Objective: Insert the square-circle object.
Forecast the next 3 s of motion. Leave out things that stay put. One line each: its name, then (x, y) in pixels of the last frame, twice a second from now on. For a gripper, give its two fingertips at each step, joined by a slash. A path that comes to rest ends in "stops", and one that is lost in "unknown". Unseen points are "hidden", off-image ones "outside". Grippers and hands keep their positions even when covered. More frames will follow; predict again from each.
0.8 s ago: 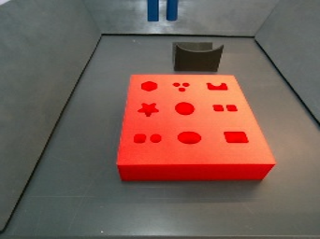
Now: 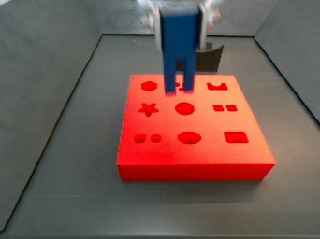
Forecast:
blue square-circle peg: (179, 48) (177, 85) (157, 100) (148, 101) (147, 103) (146, 107) (145, 109)
robot gripper: (159, 49)/(202, 48) (157, 90)/(198, 89) (137, 106)/(176, 105) (129, 105)/(167, 105) (128, 107)/(165, 108) (127, 111)/(164, 111) (126, 113)/(163, 114)

